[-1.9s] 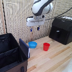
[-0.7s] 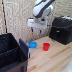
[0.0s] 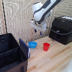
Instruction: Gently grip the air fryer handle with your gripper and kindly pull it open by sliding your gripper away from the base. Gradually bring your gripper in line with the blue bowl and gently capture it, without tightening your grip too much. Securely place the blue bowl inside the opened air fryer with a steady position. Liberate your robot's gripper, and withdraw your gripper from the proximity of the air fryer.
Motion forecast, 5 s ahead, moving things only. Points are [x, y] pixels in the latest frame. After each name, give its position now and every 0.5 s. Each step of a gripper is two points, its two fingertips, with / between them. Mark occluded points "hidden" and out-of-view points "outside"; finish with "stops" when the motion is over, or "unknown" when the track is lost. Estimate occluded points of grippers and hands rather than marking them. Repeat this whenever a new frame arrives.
gripper: [41, 34]/[36, 32] [42, 35]/[38, 33] [44, 32]/[40, 30] [46, 32]/[42, 30] [50, 32]/[45, 31] [55, 33]/[50, 31] [59, 33]/[54, 31] [60, 33]/[56, 30] [59, 33]/[57, 32] [60, 33]/[57, 33] [59, 34]/[57, 33]

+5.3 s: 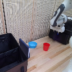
black air fryer drawer: [61, 35] [60, 35] [60, 35] [58, 35] [58, 36] [57, 37] [55, 38] [55, 39] stops
gripper: [59, 34]/[56, 33] [57, 34]/[55, 34] [56, 35]/[54, 34] [54, 35]/[52, 34] [54, 35]/[52, 34] [53, 36]/[51, 35] [50, 38]/[48, 37] [49, 40]/[47, 39] [50, 37]/[47, 36] [49, 34]/[44, 33] [48, 35]/[41, 34]

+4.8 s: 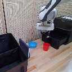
blue bowl: [33, 45] [33, 45] [33, 45] [33, 45] [33, 45] [33, 45] [33, 43] [32, 39] [33, 33] [36, 28] [42, 25]
gripper: [48, 34]/[42, 34] [47, 36]/[40, 36] [41, 41]/[35, 41] [40, 44]/[34, 44] [41, 46]/[35, 46] [40, 47]/[36, 47] [38, 46]/[37, 46] [37, 39]/[37, 39] [37, 34]/[37, 34] [41, 28]/[41, 28] [46, 26]/[46, 26]

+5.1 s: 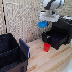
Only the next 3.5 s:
blue bowl: [43, 24] [48, 24] [52, 26] [53, 30] [53, 34] [52, 36] [52, 37] [52, 37]
gripper: [47, 26]/[47, 26] [51, 26]/[51, 26] [56, 27]/[56, 27] [58, 32]/[57, 32] [56, 35]/[56, 35] [56, 38]/[56, 38] [55, 39]/[55, 39] [58, 36]/[55, 35]

